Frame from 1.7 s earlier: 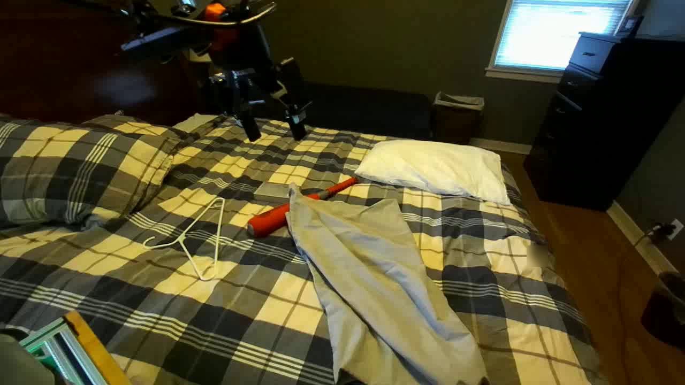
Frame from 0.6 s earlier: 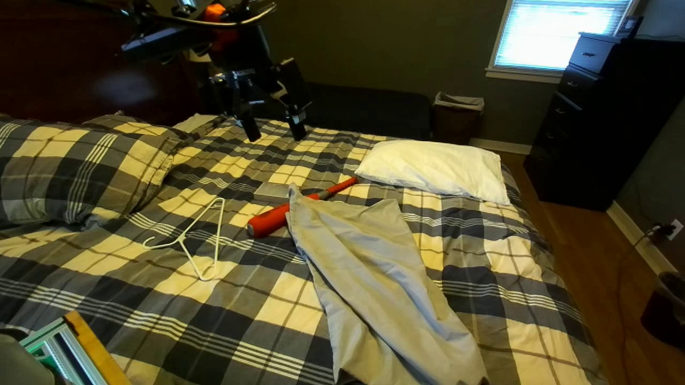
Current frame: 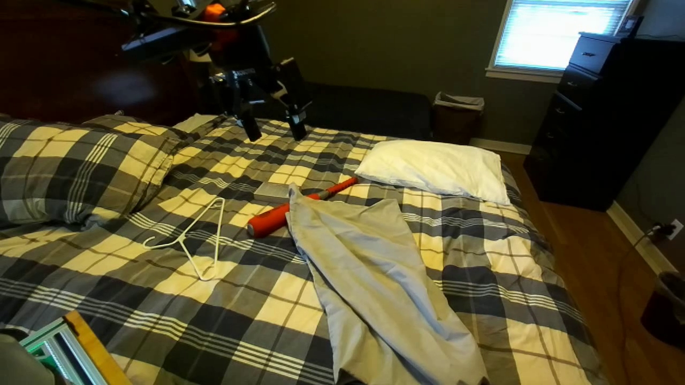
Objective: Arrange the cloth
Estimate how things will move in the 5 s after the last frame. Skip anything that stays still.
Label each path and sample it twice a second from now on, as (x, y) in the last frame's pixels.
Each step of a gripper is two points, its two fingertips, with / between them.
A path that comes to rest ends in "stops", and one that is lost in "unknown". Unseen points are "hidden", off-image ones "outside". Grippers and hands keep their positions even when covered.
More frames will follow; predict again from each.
gripper: (303, 138)/(261, 140) (327, 181)/(289, 179) (314, 290)/(272, 276) (317, 281)/(275, 269) (322, 281)/(277, 275) (339, 279)/(290, 279) (343, 271)/(295, 273) (337, 287)/(293, 293) (326, 315)/(281, 322) (326, 310)/(295, 320) (344, 318)/(309, 329)

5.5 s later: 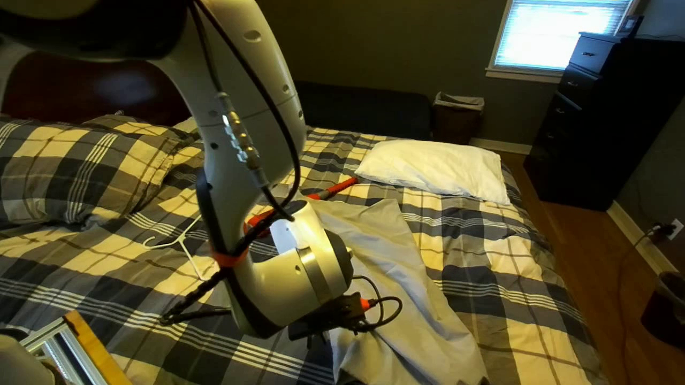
grey cloth: (381, 296) (380, 296) (376, 296) (344, 298) (311, 301) (298, 302) stops
gripper: (354, 329)/(327, 338) (339, 346)/(320, 352) (330, 340)/(329, 340) (260, 339)/(259, 339) (180, 343)/(178, 344) (200, 319)/(175, 332) (272, 265)/(234, 285) (316, 258)/(275, 276) (342, 292)/(298, 308) (385, 328)/(342, 340) (392, 339)/(350, 349)

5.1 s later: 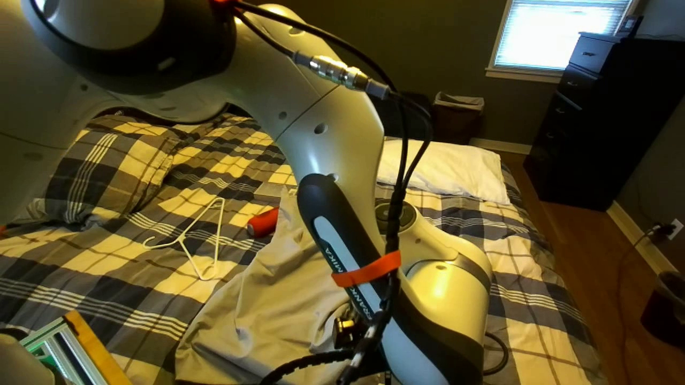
grey cloth: (298, 302) (298, 302) (298, 302) (299, 303) (318, 307) (330, 308) stops
gripper: (392, 340)/(350, 351) (390, 357)/(352, 367) (377, 371)/(352, 377) (371, 371)/(368, 372) outside outside outside (372, 313)/(333, 321) (368, 292)/(332, 303) (387, 239)/(355, 243) (413, 230)/(380, 228)

